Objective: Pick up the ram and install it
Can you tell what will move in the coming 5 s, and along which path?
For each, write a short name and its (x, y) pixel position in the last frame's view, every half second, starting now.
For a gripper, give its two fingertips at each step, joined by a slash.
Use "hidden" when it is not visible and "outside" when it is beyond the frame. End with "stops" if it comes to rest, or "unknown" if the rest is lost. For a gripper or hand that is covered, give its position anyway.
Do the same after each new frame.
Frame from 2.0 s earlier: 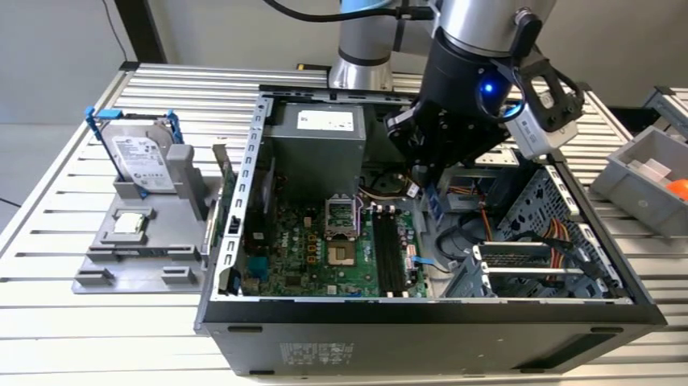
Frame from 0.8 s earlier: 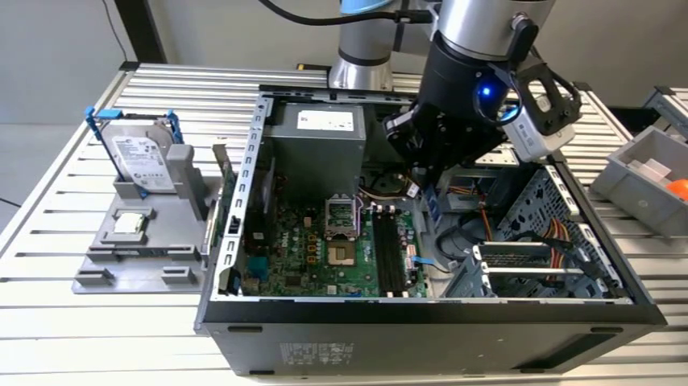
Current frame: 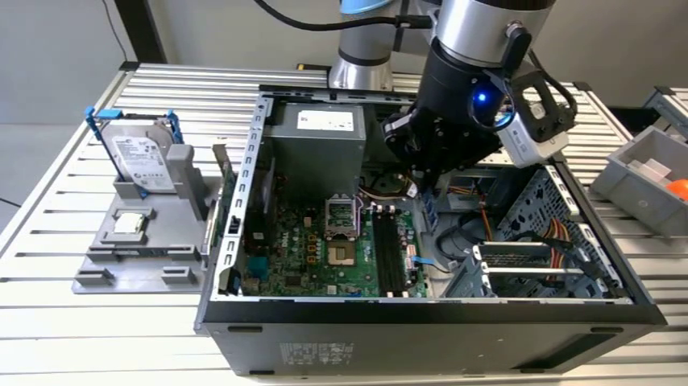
blue RAM module: (428, 199) (426, 202) (424, 205) (421, 208) (420, 210) (419, 212) stops
gripper: (423, 188)/(423, 188) (421, 191)/(421, 191) (420, 193)/(420, 193) (418, 197)/(418, 197) (418, 199)/(418, 199) (417, 201)/(417, 201) stops

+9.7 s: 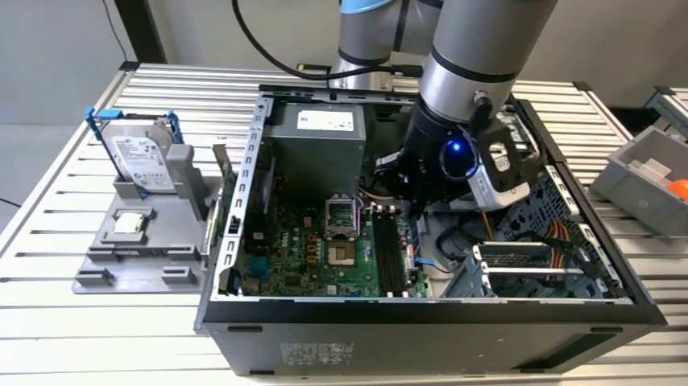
blue RAM module: (414, 226) (413, 229) (413, 231) (413, 231) (413, 231) (412, 231) (411, 233) (409, 237) (408, 241) (407, 244) (407, 247)
gripper: (412, 215)/(412, 215) (411, 217)/(411, 217) (411, 218)/(411, 218) (411, 218)/(411, 218) (411, 218)/(411, 218) (410, 219)/(410, 219) (408, 221)/(408, 221) (406, 225)/(406, 225) (405, 229)/(405, 229) (404, 233)/(404, 233) (404, 235)/(404, 235)

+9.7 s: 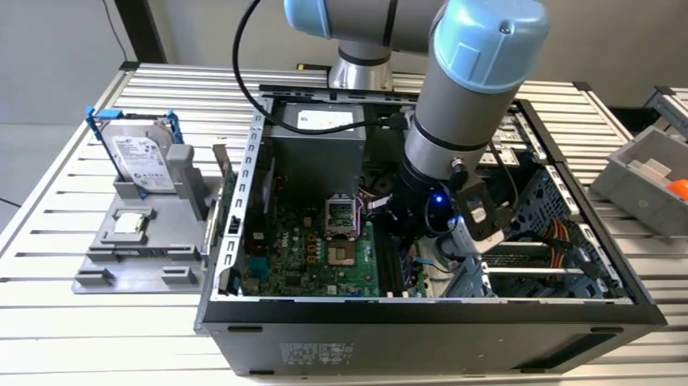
gripper: (402, 247)/(402, 247) (401, 246)/(401, 246) (401, 246)/(401, 246) (401, 246)/(401, 246) (401, 246)/(401, 246) (401, 246)/(401, 246) (401, 246)/(401, 246) (400, 247)/(400, 247) (400, 248)/(400, 248) (431, 244)/(372, 243) (432, 242)/(373, 240)

